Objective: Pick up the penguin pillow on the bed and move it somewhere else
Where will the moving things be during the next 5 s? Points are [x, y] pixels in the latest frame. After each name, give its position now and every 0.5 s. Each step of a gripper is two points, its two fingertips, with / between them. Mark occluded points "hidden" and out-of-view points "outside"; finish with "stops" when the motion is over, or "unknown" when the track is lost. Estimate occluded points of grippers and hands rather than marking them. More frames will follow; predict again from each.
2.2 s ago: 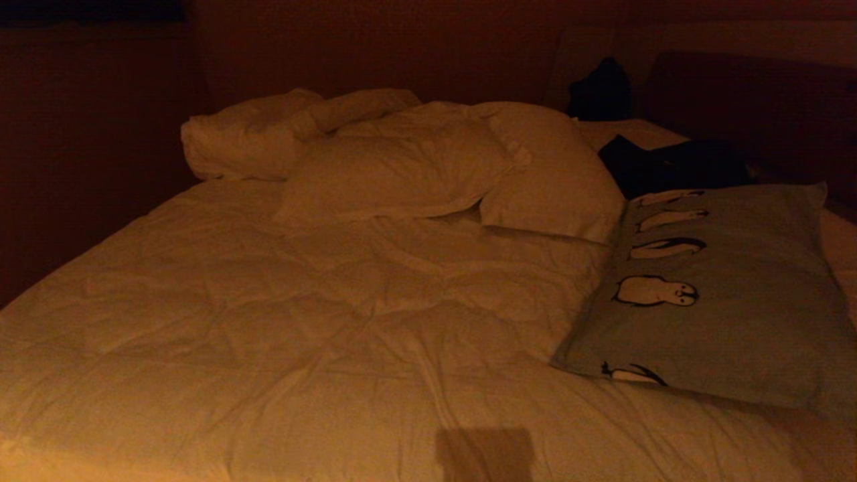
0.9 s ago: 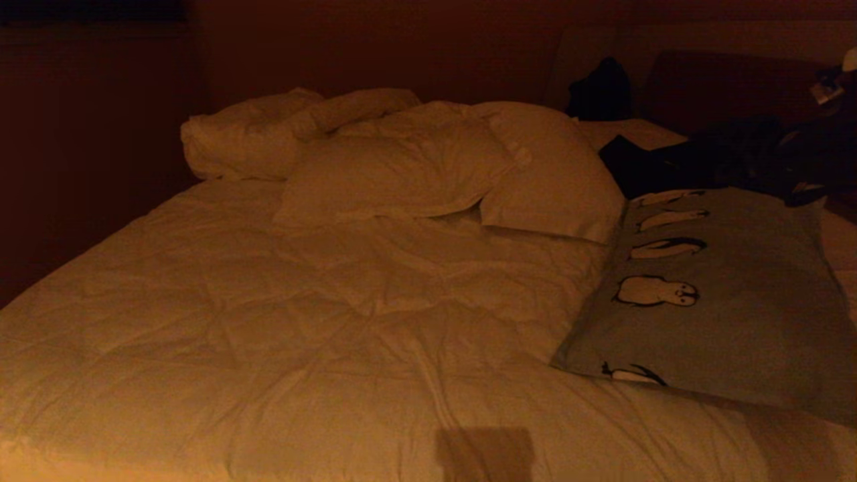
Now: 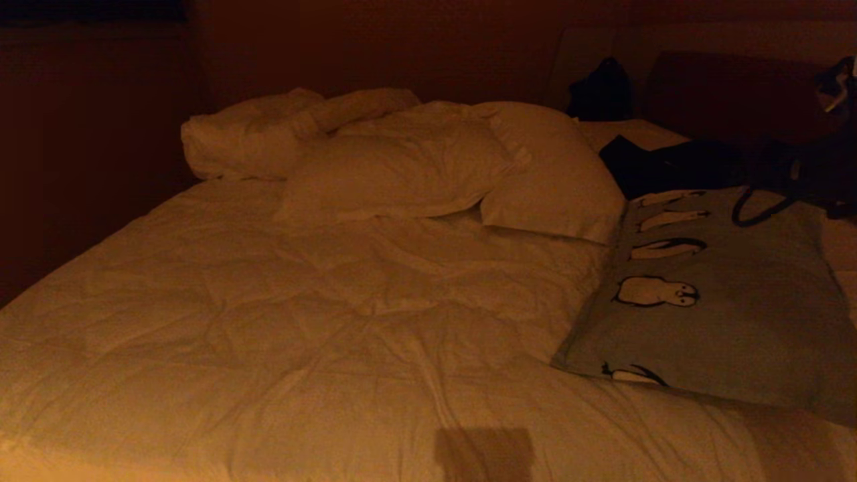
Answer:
robot's right gripper: [725, 170]/[746, 176] [738, 207]/[738, 207] [781, 200]/[781, 200] [817, 223]/[817, 223] outside [851, 281]/outside [848, 278]/outside [825, 283]/[838, 313] [812, 283]/[812, 315] [775, 297]/[780, 326] [768, 305]/[772, 326]

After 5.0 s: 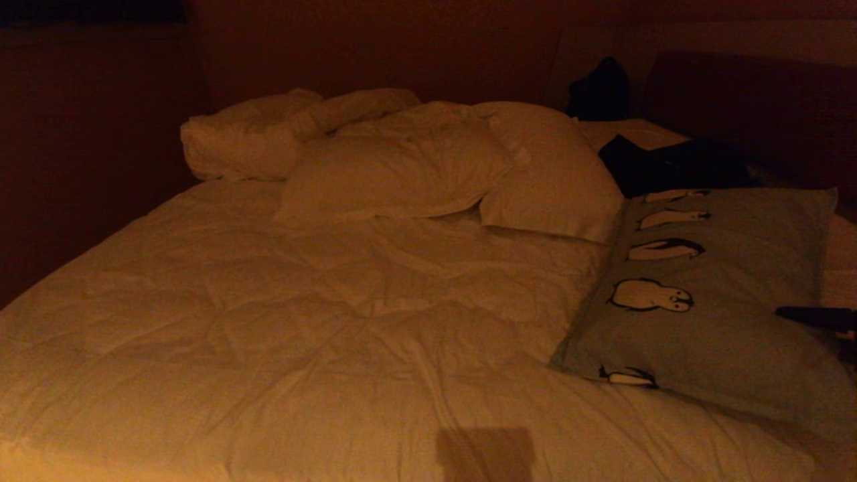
penguin pillow: [720, 303] [726, 296] [754, 262] [774, 222] [788, 191] [790, 191] [791, 183] [792, 171] [795, 162] [792, 172] [789, 183]
robot's right gripper: [768, 305]/[772, 326] [780, 304]/[780, 305] [830, 239]/[830, 240] outside outside outside outside outside outside outside outside

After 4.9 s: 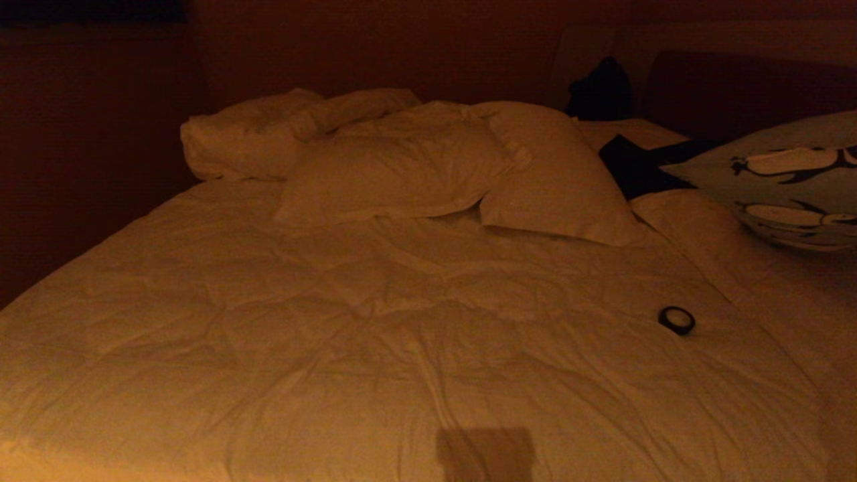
penguin pillow: [790, 179] [786, 205] [781, 271] [777, 308] stops
robot's right gripper: outside outside outside outside outside [753, 113]/[754, 166] [707, 133]/[735, 154] [789, 155]/[789, 155] outside outside outside

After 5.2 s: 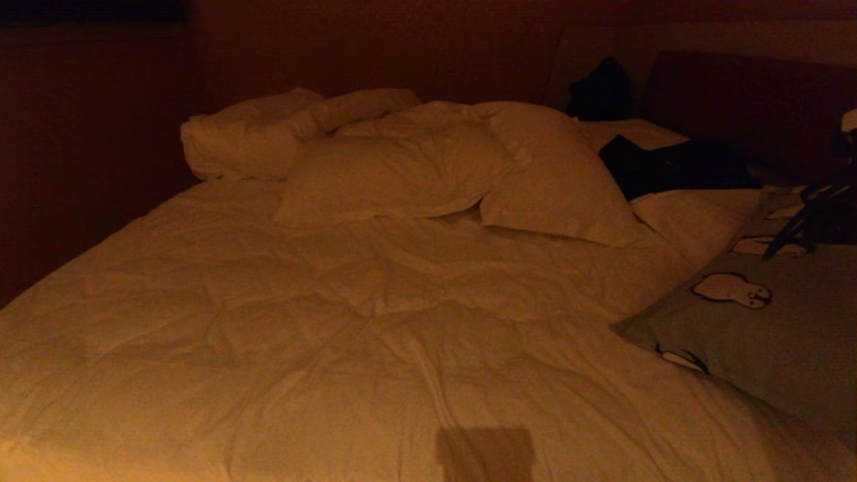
penguin pillow: [777, 309] [777, 310] [777, 311] [777, 312] [777, 317] [779, 310] [782, 299] [783, 276] [782, 227] [782, 197] [782, 190]
robot's right gripper: [830, 225]/[830, 225] [782, 236]/[822, 237] [772, 246]/[846, 246] [752, 261]/[832, 260] [748, 286]/[823, 284] [760, 294]/[804, 293] [801, 269]/[805, 269] [818, 234]/[822, 234] [845, 164]/[848, 164] [842, 121]/[845, 120] [823, 107]/[825, 106]

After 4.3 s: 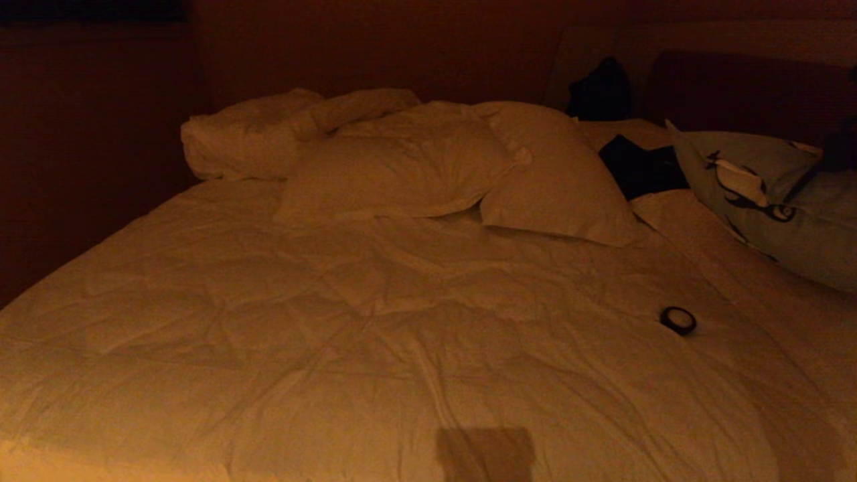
penguin pillow: [782, 201] [782, 193] [783, 187] [792, 189] [795, 207] [796, 189] [796, 172] [797, 161] [798, 178] [804, 188] [806, 207]
robot's right gripper: [843, 144]/[846, 144] [835, 106]/[837, 105] [815, 114]/[817, 113] [840, 119]/[842, 117] [819, 146]/[821, 144] [787, 135]/[788, 133] [830, 127]/[831, 125] outside outside outside outside

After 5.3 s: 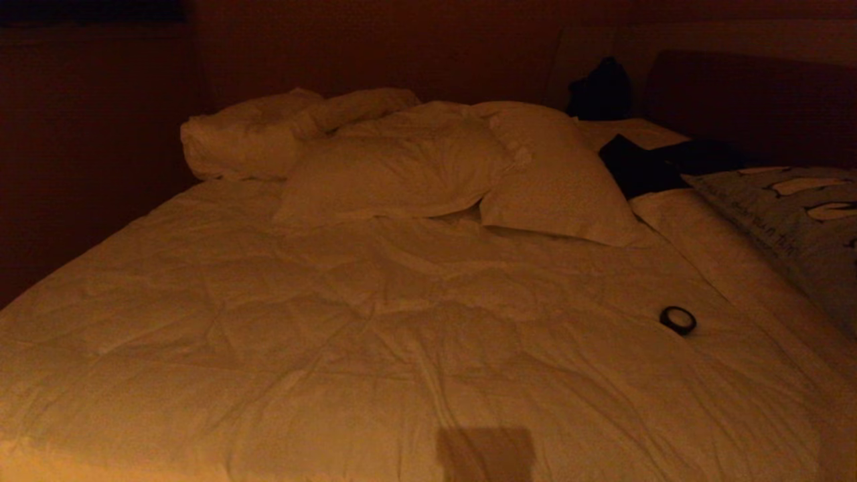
robot's right gripper: outside outside outside outside outside outside outside [856, 59]/[856, 59] outside [778, 34]/[778, 34] [827, 143]/[828, 143]

